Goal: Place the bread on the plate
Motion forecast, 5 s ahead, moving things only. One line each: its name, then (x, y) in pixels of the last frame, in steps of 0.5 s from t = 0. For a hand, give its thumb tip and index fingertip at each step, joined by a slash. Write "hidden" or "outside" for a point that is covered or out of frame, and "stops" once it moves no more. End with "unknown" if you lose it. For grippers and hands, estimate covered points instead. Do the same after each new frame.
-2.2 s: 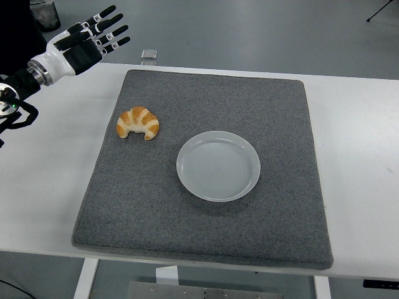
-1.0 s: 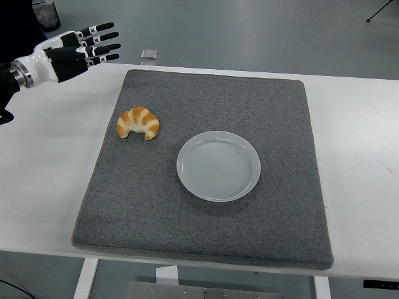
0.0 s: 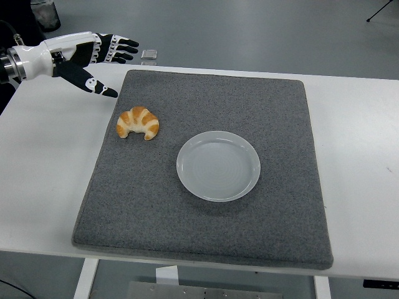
croissant bread: (138, 123) (138, 123) (138, 123) (140, 123) (139, 122) (140, 122) (137, 115) (127, 71) (143, 41) (202, 53) (217, 88)
white and black robot hand: (117, 95)/(138, 44) (123, 114)/(144, 65) (131, 130)/(151, 86) (141, 135)/(158, 93) (143, 139)/(161, 102) (145, 136)/(160, 111) (144, 125)/(156, 110) (135, 82)/(149, 66) (150, 55)/(169, 37) (206, 68)/(231, 51) (221, 101)/(246, 88)

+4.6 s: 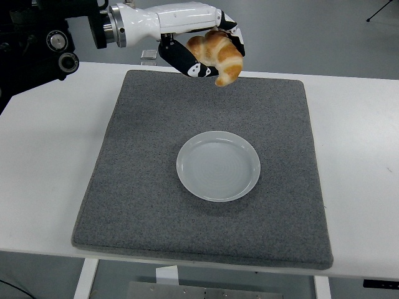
croissant bread: (214, 56) (217, 95) (221, 139) (221, 156) (219, 162) (217, 157) stops
white and black robot hand: (218, 72)/(244, 55) (221, 108)/(246, 96) (224, 148)/(245, 138) (223, 163)/(243, 155) (220, 170)/(241, 160) (214, 175)/(251, 141) (220, 139)/(245, 83) (188, 91)/(193, 39) (150, 50)/(143, 9) (114, 28)/(111, 4) (111, 32)/(114, 18)

